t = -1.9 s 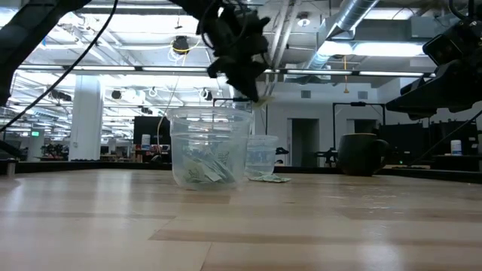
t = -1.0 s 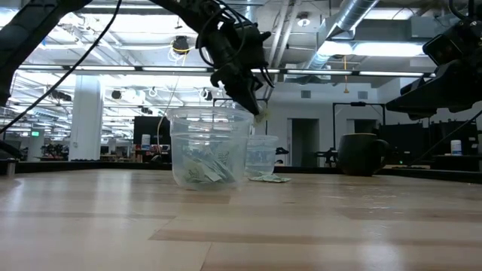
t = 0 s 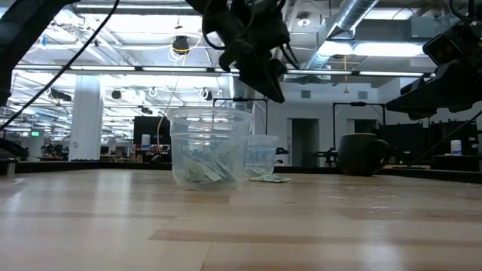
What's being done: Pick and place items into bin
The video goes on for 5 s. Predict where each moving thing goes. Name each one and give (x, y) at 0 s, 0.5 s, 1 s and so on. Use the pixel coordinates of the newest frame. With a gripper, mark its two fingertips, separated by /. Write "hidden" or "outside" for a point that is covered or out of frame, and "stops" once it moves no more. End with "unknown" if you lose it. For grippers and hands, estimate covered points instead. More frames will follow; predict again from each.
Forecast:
pale green sachet: (276, 179) (276, 179) (276, 179) (276, 179) (276, 180) (277, 180) (280, 179) (282, 179) (281, 179) (283, 179) (289, 174)
large clear plastic tub: (210, 148) (210, 148) (206, 148) (200, 148) stops
robot's left gripper: (281, 101)/(277, 100) (290, 148)/(286, 150) (284, 158)/(278, 160) (281, 166)/(274, 168) (283, 177)/(275, 179) (281, 177)/(275, 179) (282, 178)/(282, 178) (285, 177)/(280, 178) (288, 176)/(277, 179) (287, 186)/(281, 187) (284, 185)/(283, 185)

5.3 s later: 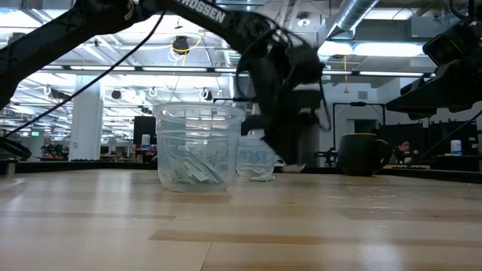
pale green sachet: (294, 168) (269, 118) (250, 121) (251, 125) (254, 147) (256, 169) stops
robot's left gripper: (293, 168)/(293, 168) (280, 113)/(280, 113) (246, 122)/(246, 122) (253, 122)/(253, 122) (255, 121)/(251, 119) (250, 75)/(241, 70) (267, 97)/(258, 96) (272, 145)/(263, 146) (275, 158)/(262, 160) (272, 158)/(259, 161) (272, 171)/(257, 176)

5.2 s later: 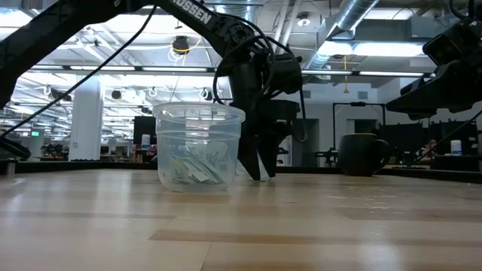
pale green sachet: (262, 178) (261, 178) (268, 175) (260, 110) (256, 104) (255, 137) (255, 165) stops
robot's left gripper: (271, 176)/(257, 179) (268, 177)/(256, 180) (269, 174)/(268, 174) (282, 91)/(282, 91) (247, 108)/(247, 108) (253, 118)/(253, 118) (256, 114)/(253, 114) outside (169, 25)/(157, 11) (141, 57)/(138, 48) (135, 84)/(136, 79)

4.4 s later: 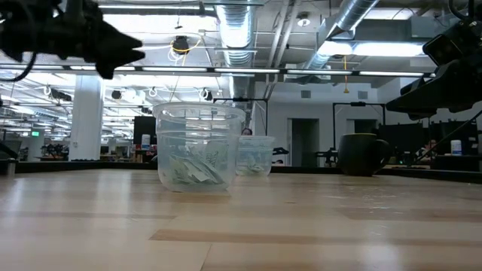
robot's left gripper: (146, 52)/(143, 42) (134, 84)/(135, 79) (135, 94)/(137, 90) stops

